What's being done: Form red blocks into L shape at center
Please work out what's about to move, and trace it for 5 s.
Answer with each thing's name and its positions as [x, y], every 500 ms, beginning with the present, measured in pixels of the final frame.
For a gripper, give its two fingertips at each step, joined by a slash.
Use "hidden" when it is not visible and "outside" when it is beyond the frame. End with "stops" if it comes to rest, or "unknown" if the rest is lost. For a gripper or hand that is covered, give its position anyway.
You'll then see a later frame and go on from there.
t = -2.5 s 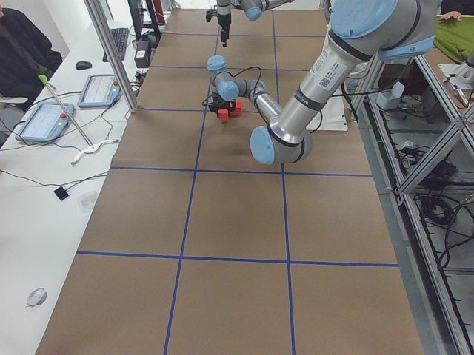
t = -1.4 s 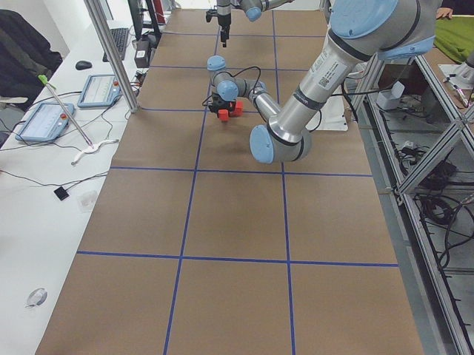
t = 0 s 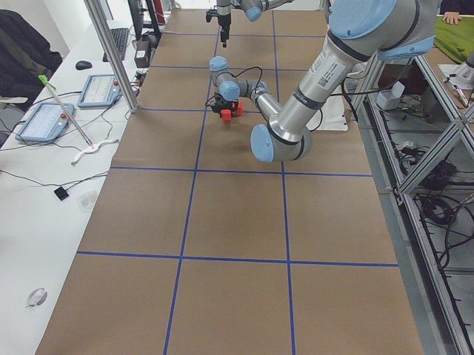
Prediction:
robot's left gripper: [231, 117]/[222, 117] [232, 116]/[223, 117] [232, 117]/[223, 118] [235, 115]/[219, 116] [237, 109]/[221, 111] [239, 120]/[221, 119] [231, 160]/[215, 149] [216, 199]/[207, 179] [203, 223]/[202, 199] [196, 224]/[197, 199] [196, 226]/[197, 201]
robot's right gripper: [226, 50]/[229, 42] [226, 50]/[229, 42] [226, 50]/[229, 42] [226, 50]/[229, 42] [226, 50]/[229, 42] [226, 49]/[228, 42] [221, 42]/[223, 35] [222, 27]/[223, 21] [223, 18]/[223, 12] stops

